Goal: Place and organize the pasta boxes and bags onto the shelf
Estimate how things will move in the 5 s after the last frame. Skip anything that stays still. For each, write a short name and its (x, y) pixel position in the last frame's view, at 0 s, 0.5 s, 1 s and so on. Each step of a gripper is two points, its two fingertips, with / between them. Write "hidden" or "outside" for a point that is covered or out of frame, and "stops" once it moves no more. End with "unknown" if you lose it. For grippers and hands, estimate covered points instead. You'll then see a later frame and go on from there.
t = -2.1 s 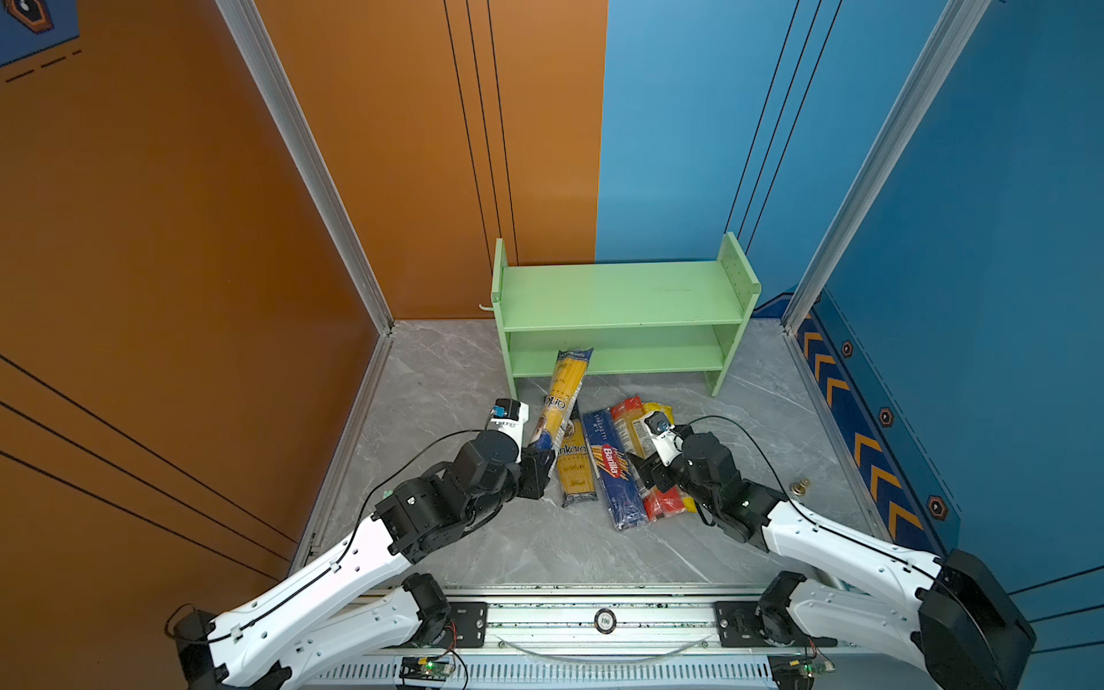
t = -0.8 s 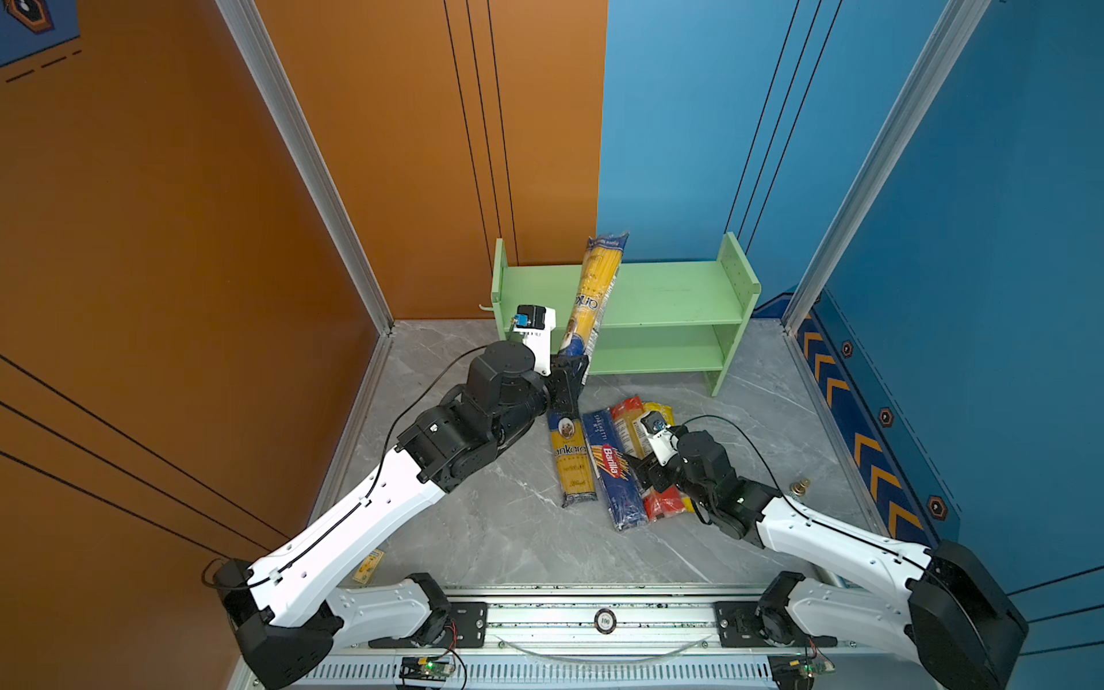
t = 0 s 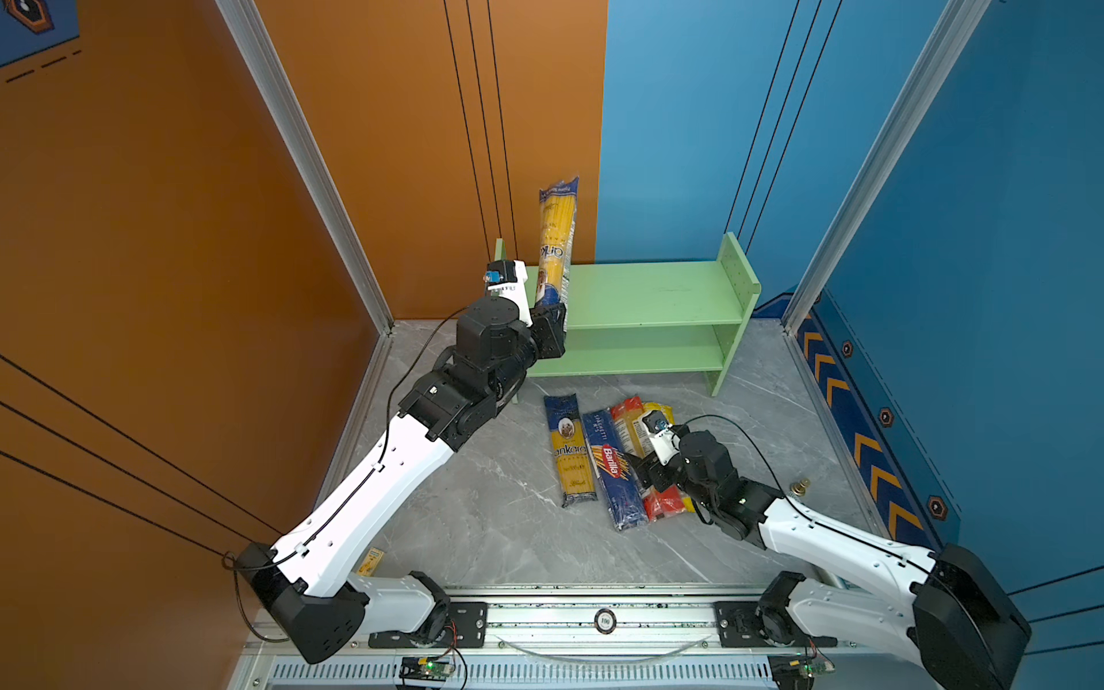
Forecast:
yellow spaghetti bag with blue end: (554, 250) (540, 245) (544, 248) (547, 255) (547, 257) (548, 261) (549, 265) (549, 270) stops

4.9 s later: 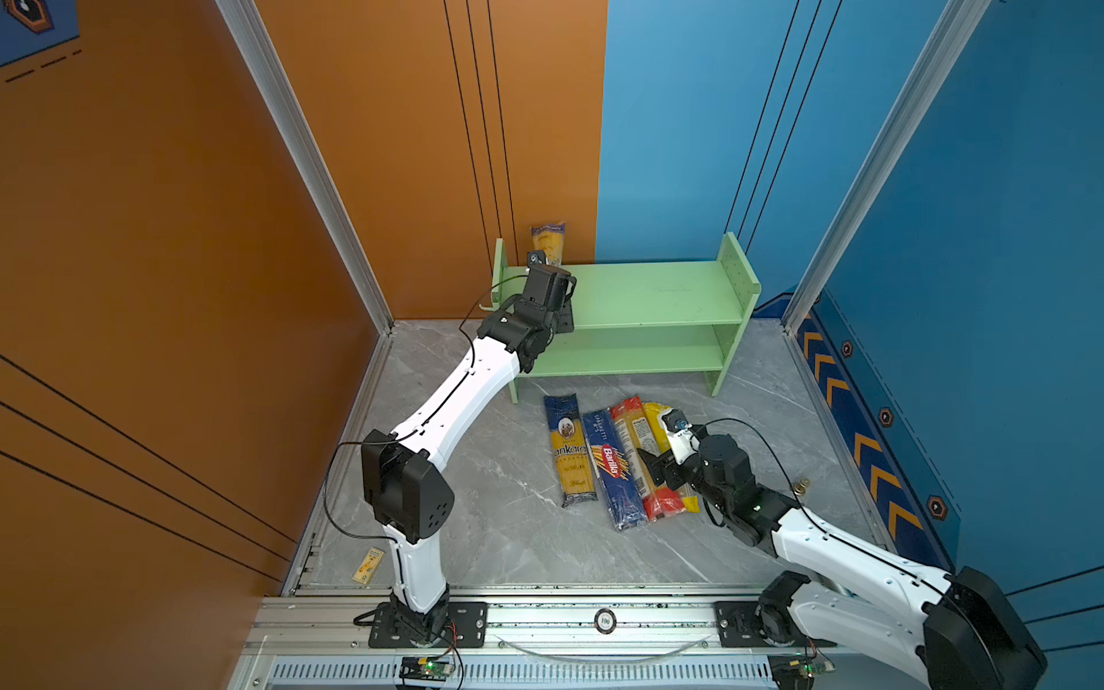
robot's left gripper: (542, 306)/(557, 305) (542, 306)/(557, 305) (543, 306)/(558, 304) (543, 306)/(558, 304) (544, 306)/(559, 303) (542, 307)/(560, 304) (541, 307)/(562, 304) (538, 307)/(564, 303) (533, 304)/(564, 300) (526, 302)/(565, 298) (518, 298)/(564, 294)

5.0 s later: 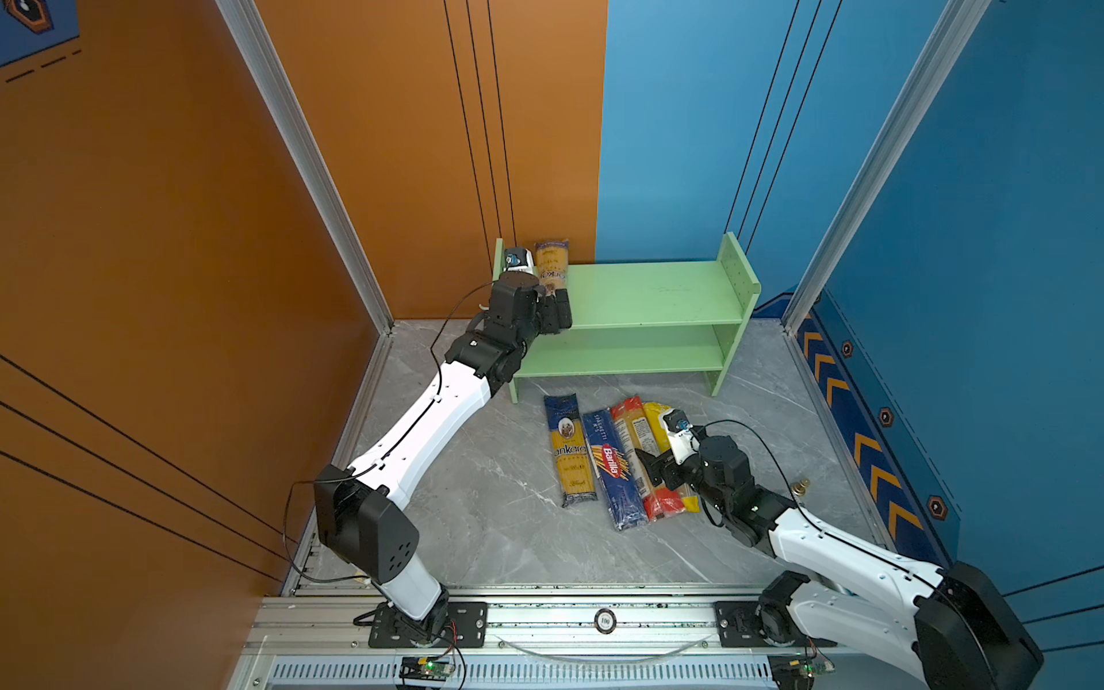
robot's left gripper: (519, 298)/(564, 294) (516, 303)/(564, 300) (519, 332)/(567, 333) (513, 380)/(558, 385) (520, 415)/(563, 420) (529, 437)/(571, 440) (529, 451)/(571, 452) (526, 462)/(568, 462) stops
robot's right gripper: (638, 450)/(673, 428) (636, 446)/(670, 425) (633, 439)/(668, 418) (633, 439)/(668, 419) (630, 443)/(665, 422) (623, 443)/(657, 423) (608, 448)/(643, 426) (594, 451)/(630, 426) stops

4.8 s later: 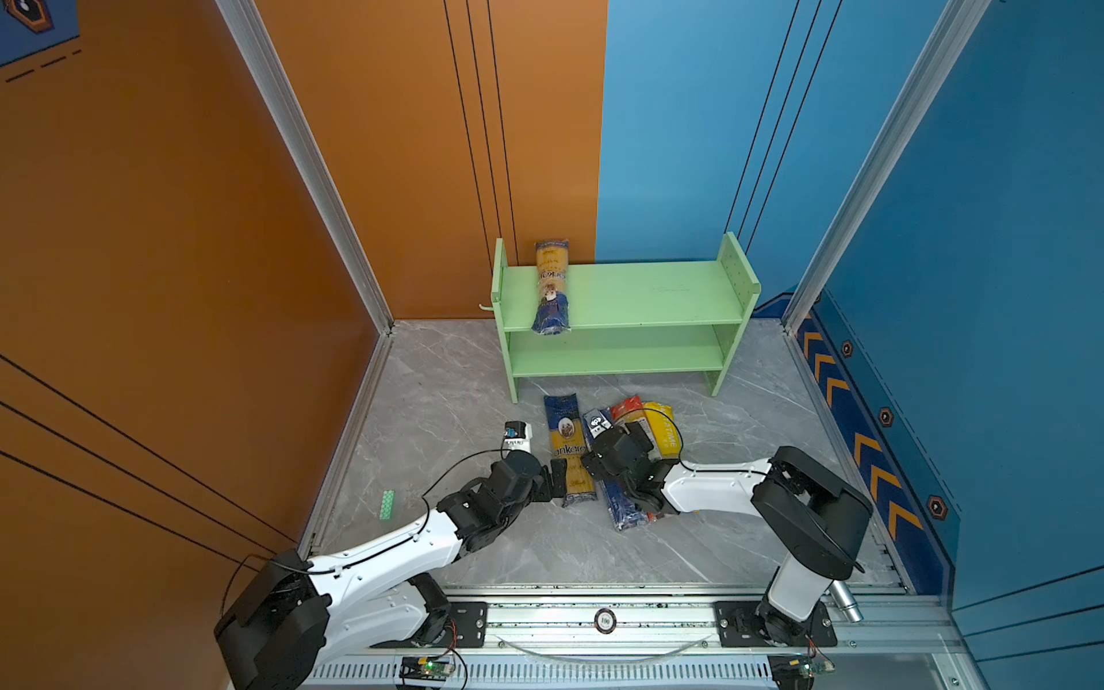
robot's right gripper: (590, 450)/(625, 426) (586, 452)/(620, 428) (574, 451)/(609, 426) (574, 449)/(608, 425) (595, 433)/(633, 412) (612, 428)/(652, 409) (620, 430)/(660, 412) stops

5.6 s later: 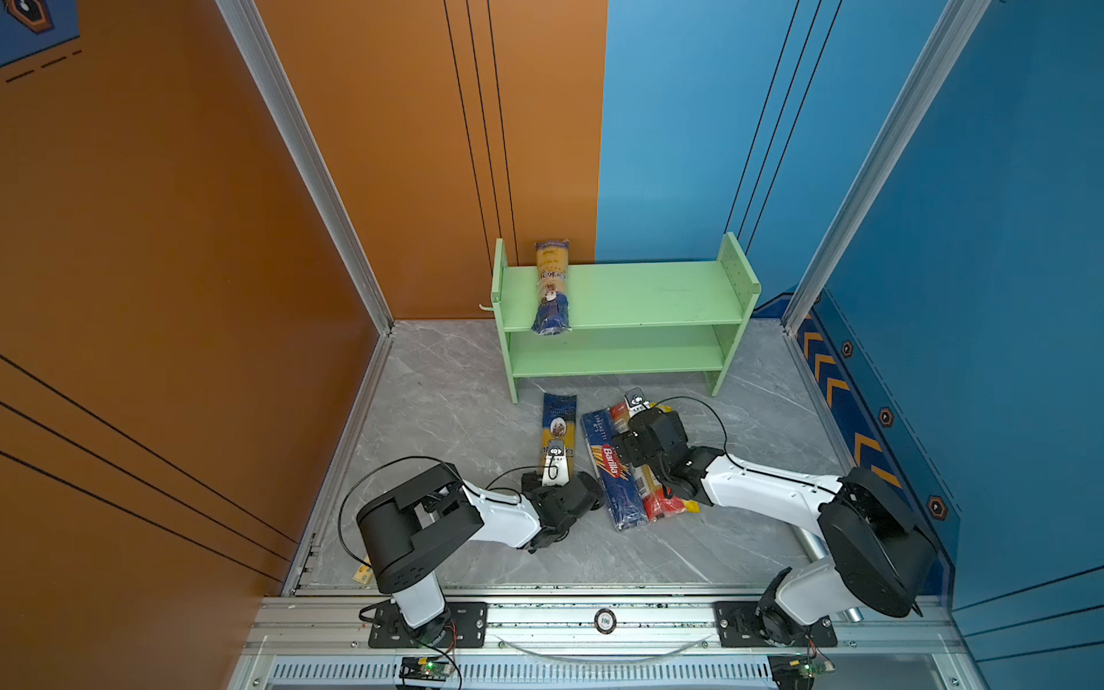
navy and yellow Ankara spaghetti bag: (557, 448) (557, 448) (556, 447) (555, 449) (554, 451) (553, 453) (557, 453) (563, 450) (574, 437) (591, 406) (607, 383)
robot's left gripper: (537, 476)/(579, 477) (539, 477)/(573, 477) (545, 477)/(566, 476) (546, 476)/(565, 476) (543, 478)/(562, 479) (541, 481)/(559, 483) (537, 480)/(555, 483) (542, 478)/(560, 481) (550, 470)/(567, 473) (565, 442)/(582, 445) (572, 429)/(589, 432)
robot's right gripper: (619, 433)/(660, 417) (619, 433)/(660, 417) (619, 433)/(660, 417) (619, 433)/(660, 417) (619, 433)/(660, 417) (620, 434)/(660, 417) (624, 430)/(665, 414) (640, 425)/(682, 412) (646, 426)/(688, 414) stops

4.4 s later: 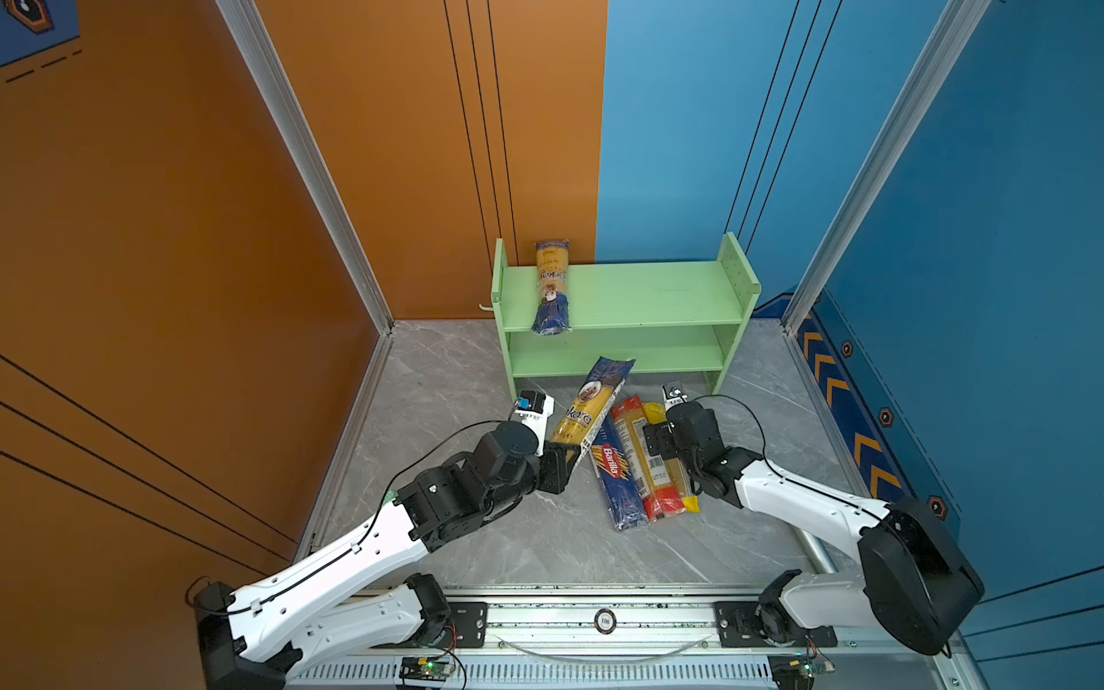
navy and yellow Ankara spaghetti bag: (588, 411) (604, 388) (620, 365) (639, 339) (657, 287) (659, 253) (632, 240) (614, 241) (620, 253) stops
robot's left gripper: (562, 446)/(579, 449) (569, 434)/(587, 438) (589, 407)/(606, 411) (616, 376)/(634, 379) (639, 329)/(659, 330) (644, 303)/(665, 302) (627, 291)/(648, 288) (610, 290)/(630, 286) stops

